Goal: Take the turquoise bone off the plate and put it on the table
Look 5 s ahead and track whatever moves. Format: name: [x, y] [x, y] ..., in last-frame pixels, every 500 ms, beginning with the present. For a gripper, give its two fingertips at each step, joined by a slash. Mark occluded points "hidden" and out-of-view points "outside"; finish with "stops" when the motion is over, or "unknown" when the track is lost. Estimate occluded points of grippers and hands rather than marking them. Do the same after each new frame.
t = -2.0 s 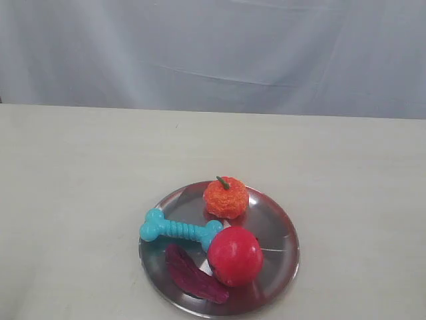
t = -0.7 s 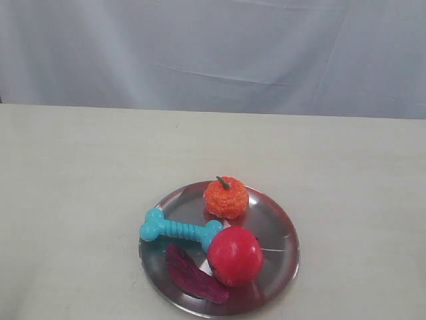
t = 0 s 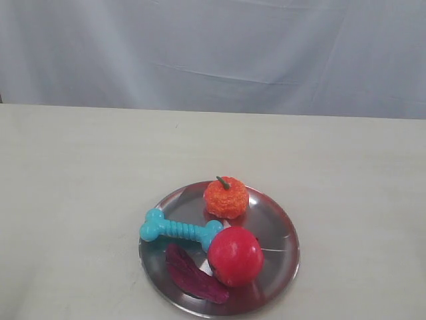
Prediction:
robot's right gripper: outside outside [313, 116]/[313, 116] [237, 157]/[237, 157] [183, 210]/[183, 210] [181, 220]/[183, 215] [175, 230]/[188, 206] [175, 230]/[188, 206] [176, 240]/[189, 216] [177, 248]/[189, 225] [179, 245]/[188, 227]

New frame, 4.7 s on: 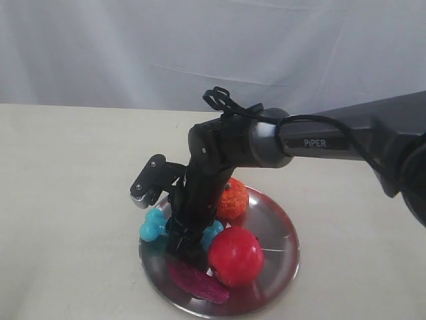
turquoise toy bone: [181, 230] [181, 231] [182, 225] [183, 210] [214, 189] [245, 167] [349, 178] [358, 205] [342, 235] [333, 247] [331, 247]
robot's right gripper: [177, 249]/[189, 226] [179, 244]/[187, 228] [179, 244]/[187, 228] [181, 224]/[189, 208] [184, 197]/[196, 181] [234, 179]/[251, 169] [333, 156]/[355, 153] [339, 228]/[360, 228] [326, 243]/[346, 243] [323, 245]/[343, 245] [322, 247]/[341, 247]

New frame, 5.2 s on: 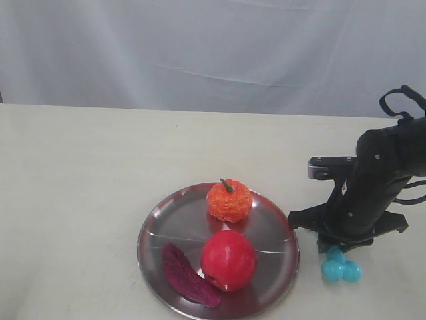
robot's right gripper: [322, 247]/[341, 247] [321, 248]/[342, 249] [318, 248]/[345, 248] [330, 223]/[359, 224] [409, 231]/outside outside outside outside outside outside outside

